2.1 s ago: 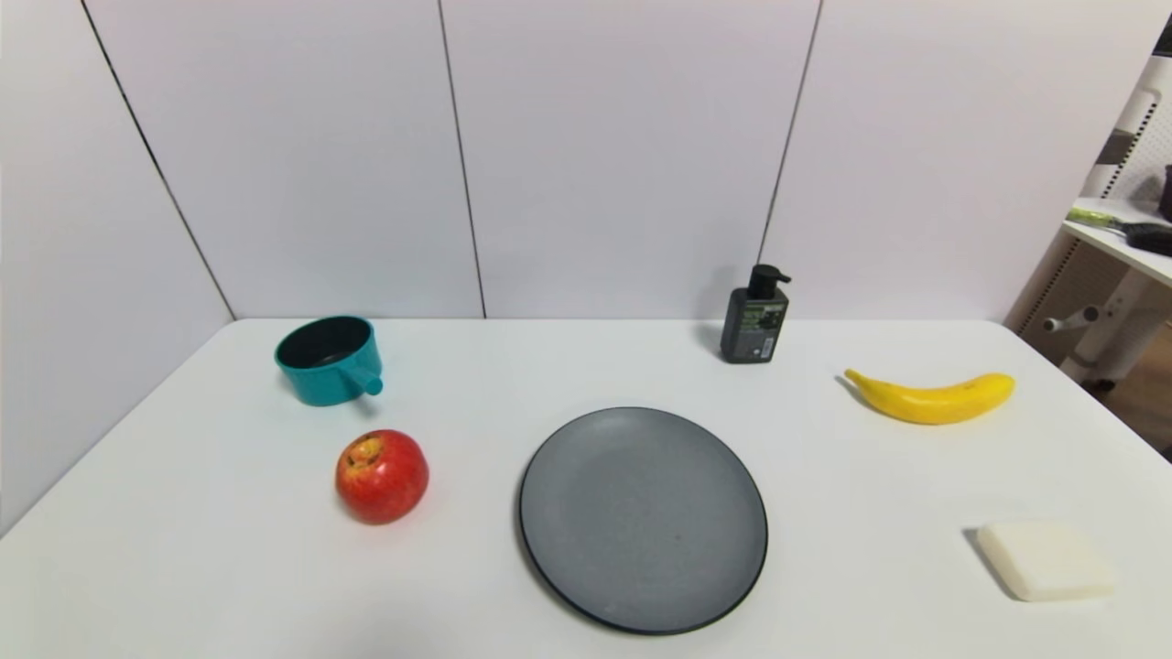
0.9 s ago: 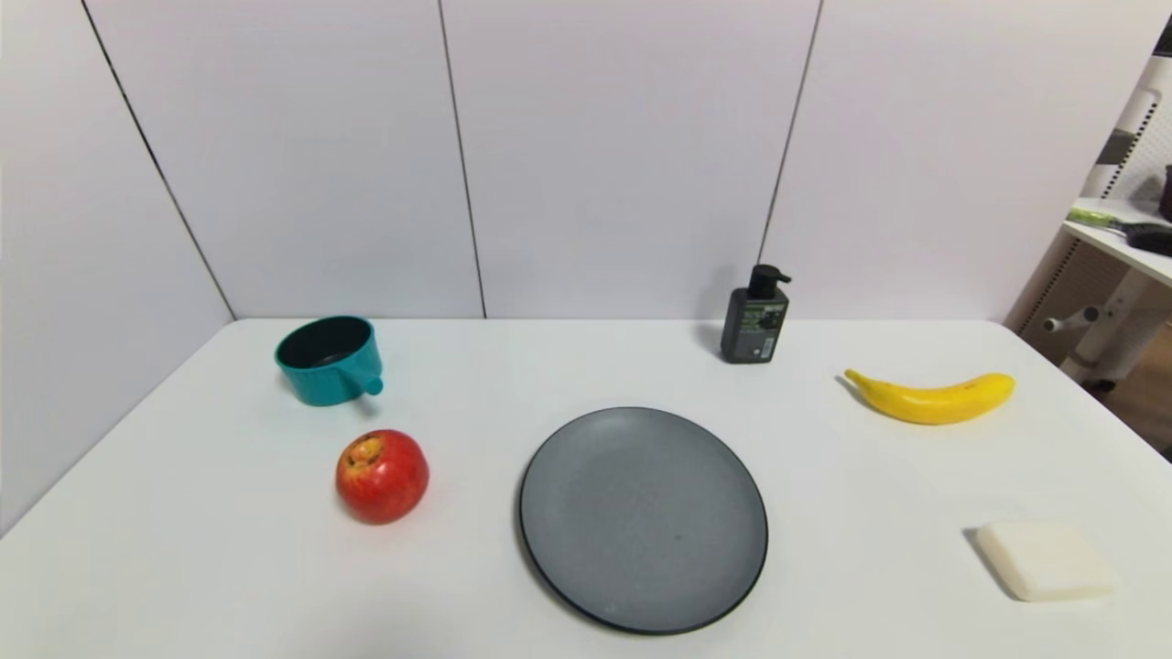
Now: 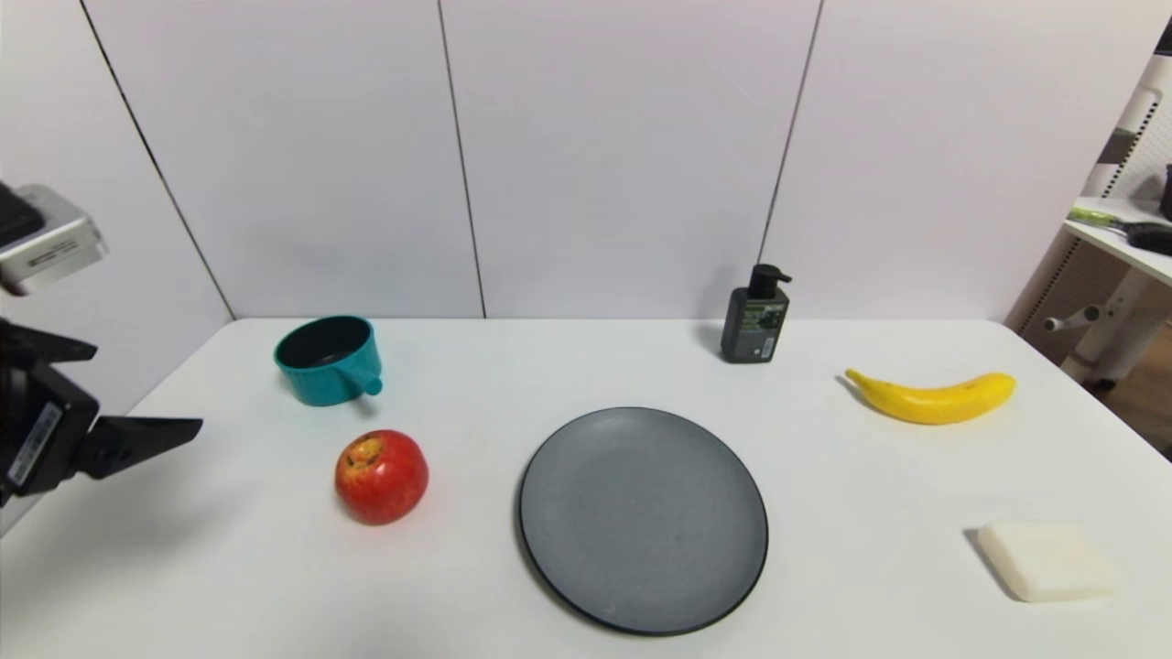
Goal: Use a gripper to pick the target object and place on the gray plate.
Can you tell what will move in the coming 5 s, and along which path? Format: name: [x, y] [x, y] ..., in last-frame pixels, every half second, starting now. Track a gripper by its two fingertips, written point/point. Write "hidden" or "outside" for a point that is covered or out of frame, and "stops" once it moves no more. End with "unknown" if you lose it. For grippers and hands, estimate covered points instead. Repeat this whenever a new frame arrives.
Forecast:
black gripper: [201, 423]/[97, 350] [241, 406]/[177, 332] [281, 389]/[258, 314] [317, 378]/[328, 303] [337, 393]/[355, 317] [355, 407]/[381, 330] [353, 417]/[381, 342] [356, 421]/[383, 346] [342, 413]/[368, 337] [312, 399]/[335, 322] [313, 413]/[329, 337]

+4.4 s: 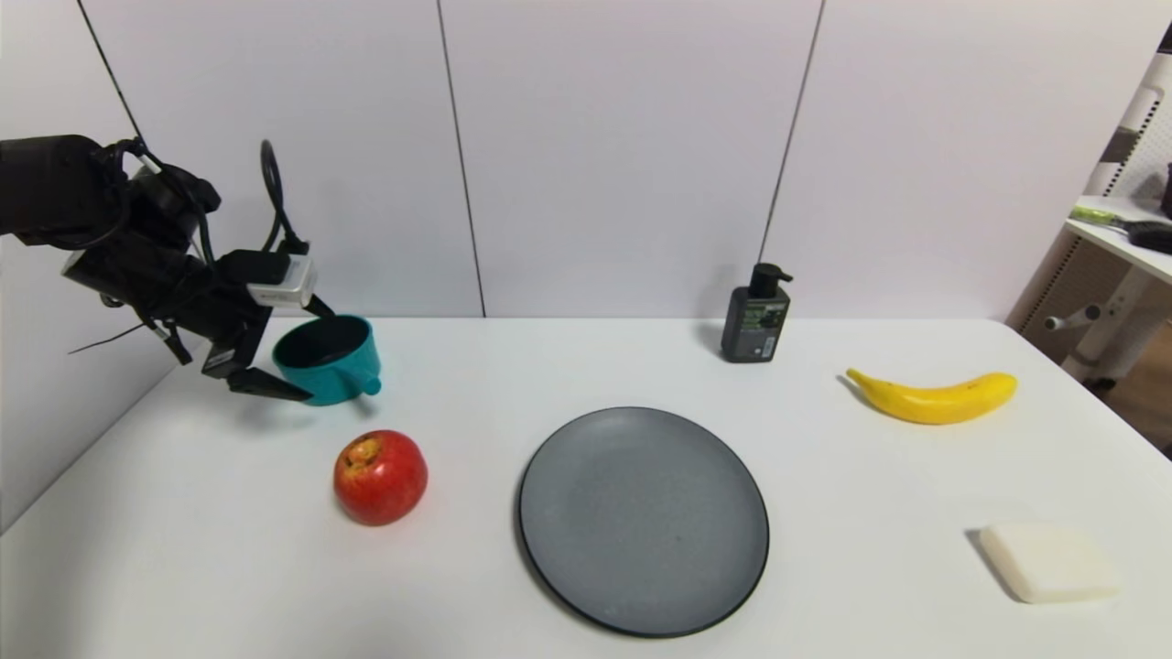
teal saucepan: [330, 361] [330, 361] [330, 361] [330, 361] [328, 362] [322, 362] [313, 342] [360, 310] [494, 335] [624, 438] [664, 514]
black gripper: [311, 395]/[337, 318] [313, 411]/[329, 336] [311, 421]/[326, 344] [310, 429]/[325, 350] [313, 419]/[325, 360] [316, 396]/[321, 375] [310, 377]/[315, 360] [357, 351]/[363, 331] [485, 381]/[495, 362] [605, 483]/[618, 464] [636, 558]/[664, 526]

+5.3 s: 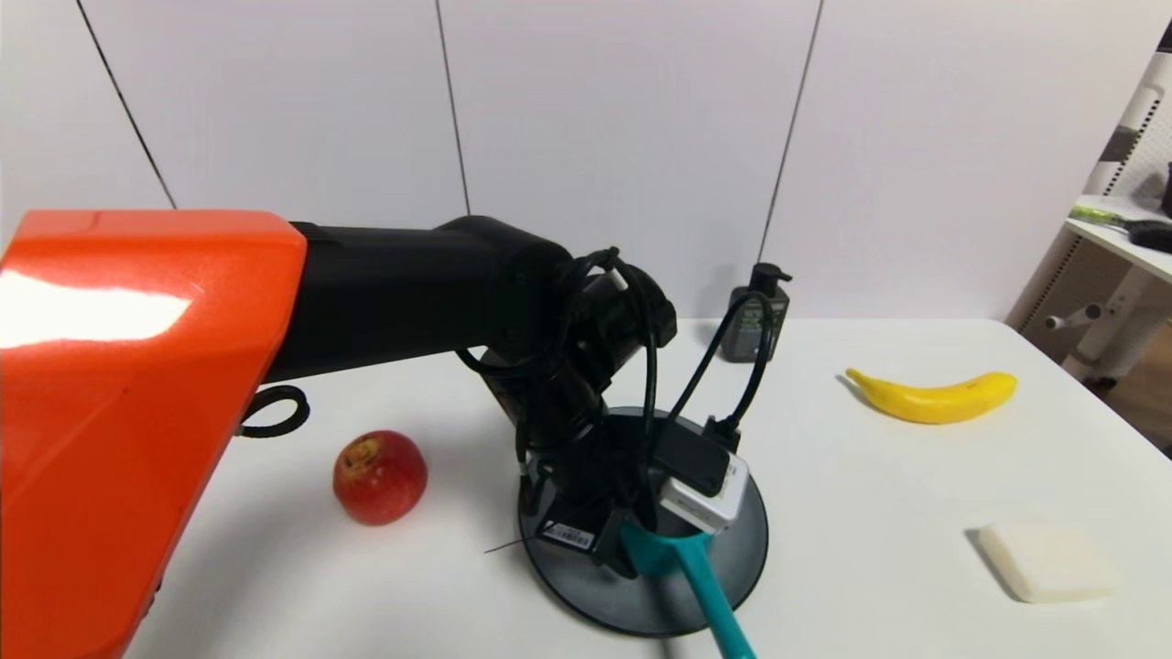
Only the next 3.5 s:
black gripper: [630, 577]/[683, 520] [589, 545]/[634, 441] [386, 494]/[405, 357] [176, 486]/[135, 355] [89, 560]/[0, 450] [88, 652]/[0, 540] outside outside

